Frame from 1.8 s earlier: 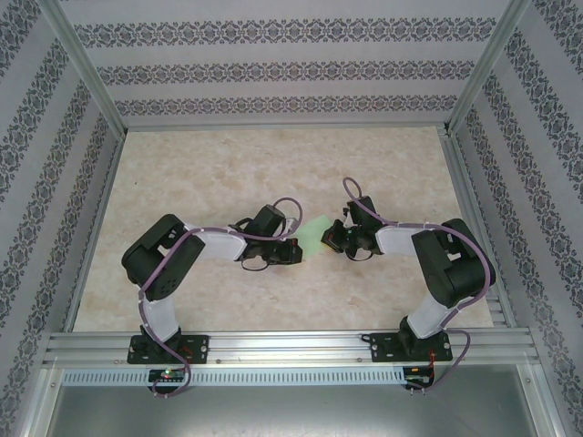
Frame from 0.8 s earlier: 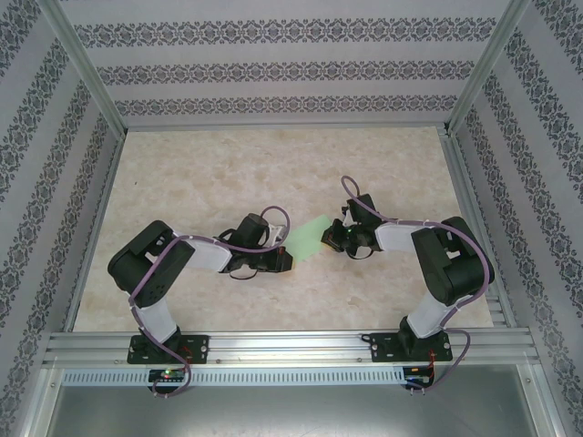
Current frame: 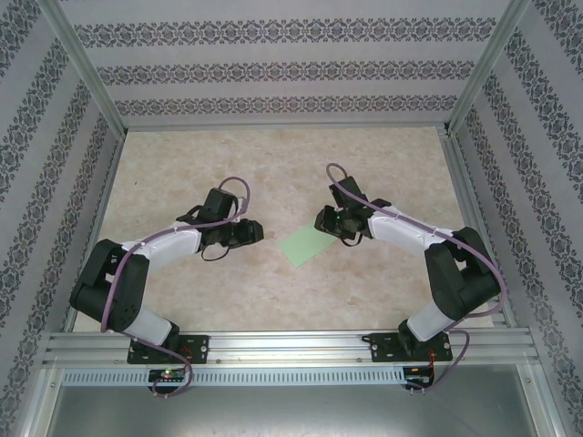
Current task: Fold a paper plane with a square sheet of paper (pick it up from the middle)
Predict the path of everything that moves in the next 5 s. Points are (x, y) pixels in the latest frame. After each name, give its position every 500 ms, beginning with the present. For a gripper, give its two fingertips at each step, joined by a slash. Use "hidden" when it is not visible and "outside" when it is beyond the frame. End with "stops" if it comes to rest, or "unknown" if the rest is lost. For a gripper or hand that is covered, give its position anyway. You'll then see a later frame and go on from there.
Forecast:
light green folded paper: (310, 240) (304, 240) (295, 241) stops
robot's left gripper: (253, 239)/(262, 236) (251, 235)/(262, 232) (253, 246)/(266, 241) (245, 254)/(259, 248) (233, 248)/(249, 240) (243, 254)/(260, 246) (260, 260)/(277, 254) (265, 265)/(283, 260) (268, 267)/(286, 262) (272, 267)/(288, 262) (283, 258)/(297, 253)
robot's right gripper: (320, 225)/(328, 229) (321, 227)/(334, 231) (293, 225)/(306, 227) (276, 237)/(281, 238) (272, 260)/(278, 260) (289, 234)/(301, 237) (298, 234)/(309, 238) stops

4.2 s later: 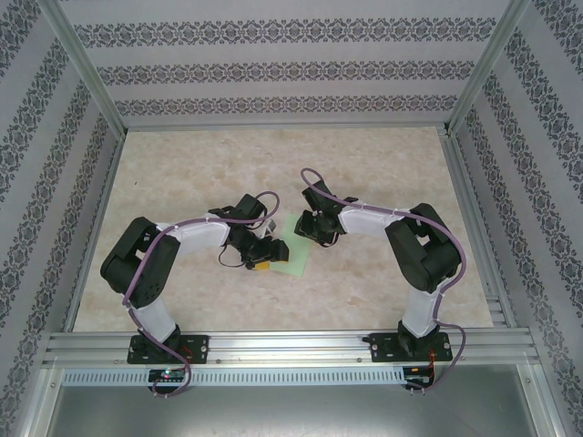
robot's left gripper: (269, 267)/(286, 262) (277, 263)/(292, 258) (288, 257)/(301, 251) (289, 257)/(300, 253) (289, 256)/(292, 255) (288, 257)/(291, 256) (289, 257)/(291, 256) (292, 255)/(295, 254) (297, 257)/(300, 256) stops
robot's right gripper: (299, 233)/(309, 237) (299, 233)/(309, 237) (300, 233)/(308, 238) (298, 231)/(308, 235) (303, 244)/(310, 246) (297, 249)/(303, 251) (297, 249)/(298, 249) (303, 248)/(303, 248) stops

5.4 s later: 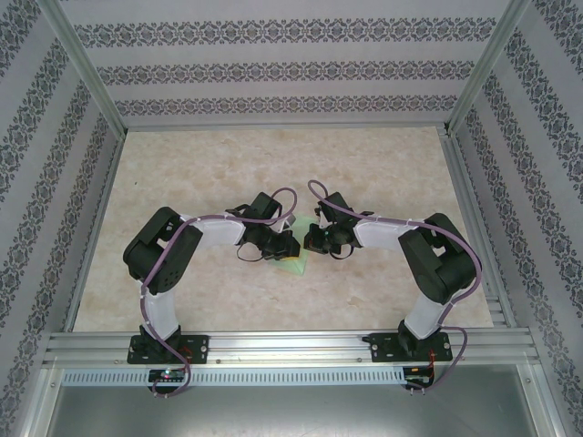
robot's left gripper: (297, 257)/(300, 257) (297, 258)/(299, 257) (296, 259)/(298, 258) (294, 260)/(296, 260) (294, 260)/(296, 260) (294, 260)/(295, 259) (290, 253)/(292, 252) (287, 252)/(291, 252) (286, 248)/(290, 247) (280, 243)/(291, 241) (276, 236)/(286, 234)

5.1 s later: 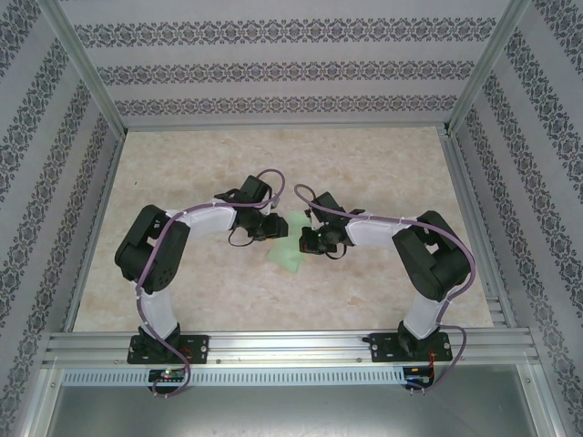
robot's right gripper: (303, 250)/(303, 250) (303, 250)/(303, 250) (302, 250)/(303, 250) (302, 250)/(302, 250) (302, 249)/(302, 249) (300, 248)/(302, 249) (288, 267)/(289, 267) (286, 266)/(287, 266) (286, 262)/(287, 263) (289, 267)/(290, 267) (290, 269)/(291, 269)

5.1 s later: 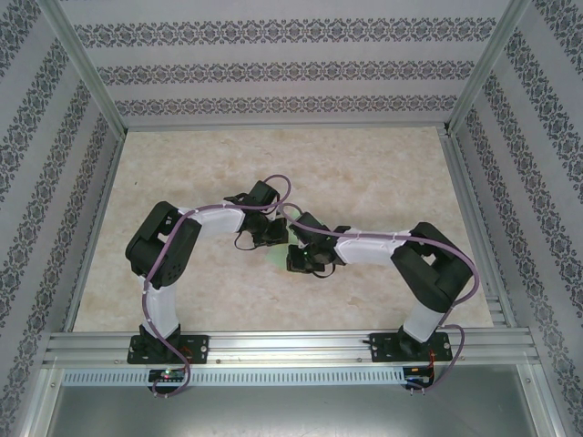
robot's left gripper: (285, 243)/(285, 243) (285, 244)/(285, 244) (285, 244)/(285, 244) (285, 244)/(285, 244) (285, 244)/(286, 244) (286, 244)/(286, 244) (289, 247)/(290, 247) (291, 254)/(291, 254) (290, 255)/(291, 255) (290, 253)/(291, 252) (289, 249)/(293, 248)

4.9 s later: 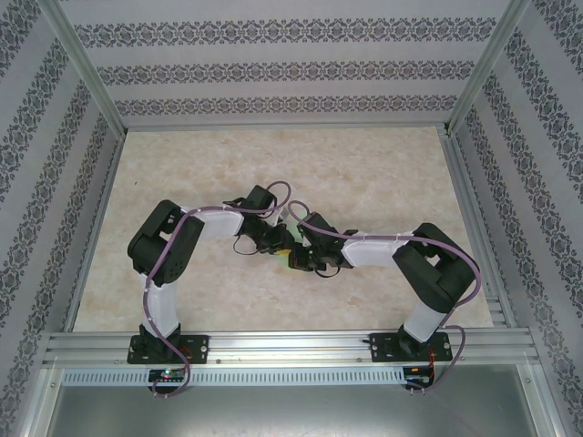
light green folded paper: (294, 241) (294, 241) (296, 241) (300, 244) (303, 245) (303, 246) (303, 246) (303, 245) (303, 245) (302, 245) (291, 213)
robot's left gripper: (289, 250)/(293, 249) (288, 240)/(292, 239) (289, 235)/(293, 233) (284, 217)/(289, 216) (273, 215)/(280, 213) (273, 234)/(281, 232) (285, 242)/(293, 239) (291, 252)/(299, 249) (296, 250)/(302, 248) (301, 249)/(301, 249) (288, 222)/(288, 222)
robot's right gripper: (292, 267)/(292, 267) (291, 266)/(291, 266) (292, 265)/(292, 265) (297, 268)/(297, 268) (313, 252)/(322, 255) (312, 249)/(321, 252) (312, 251)/(314, 252) (313, 251)/(314, 251) (314, 252)/(316, 253) (315, 239)/(328, 244) (344, 216)/(370, 228)

